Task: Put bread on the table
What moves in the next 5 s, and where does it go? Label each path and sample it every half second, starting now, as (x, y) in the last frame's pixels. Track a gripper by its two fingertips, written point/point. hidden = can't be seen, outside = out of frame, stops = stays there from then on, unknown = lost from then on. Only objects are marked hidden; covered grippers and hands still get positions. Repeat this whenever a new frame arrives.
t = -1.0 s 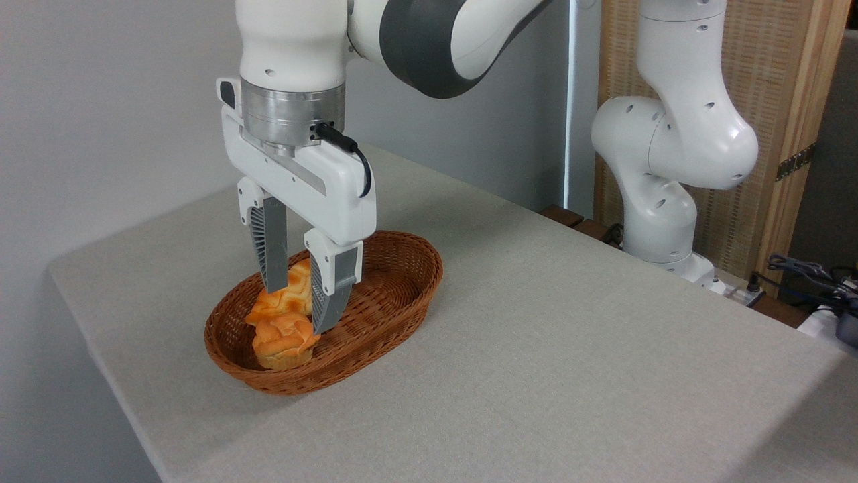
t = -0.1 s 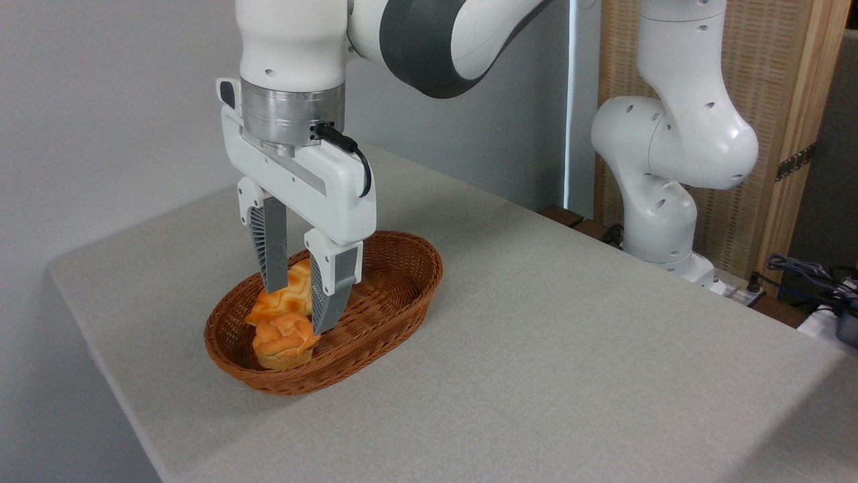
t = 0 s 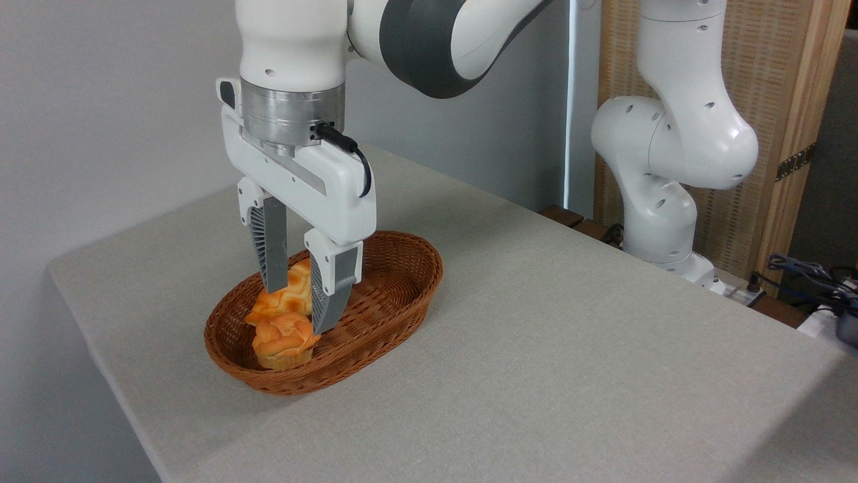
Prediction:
robot gripper: (275, 290)/(322, 331) (275, 290)/(322, 331) (275, 291)/(322, 331) (275, 291)/(322, 331) (272, 287)/(314, 327) (264, 293)/(296, 333) (268, 302)/(296, 344) (269, 312)/(295, 354) (268, 319)/(292, 361) stops

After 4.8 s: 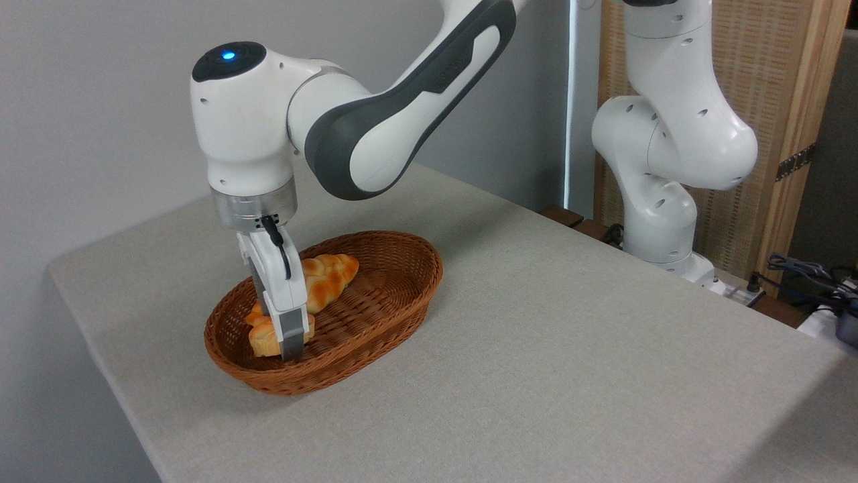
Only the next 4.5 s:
round orange muffin bread: (280, 333) (282, 337) (277, 330) (289, 329) (319, 339) (375, 380) (390, 395) (402, 408) (409, 413) (409, 413)
robot gripper: (268, 322)/(291, 362) (272, 327)/(288, 353) (266, 320)/(282, 344) (276, 314)/(295, 341) (304, 320)/(329, 350) (357, 361)/(386, 392) (363, 368)/(403, 404) (357, 367)/(403, 409) (317, 340)/(362, 385) (280, 311)/(322, 357)

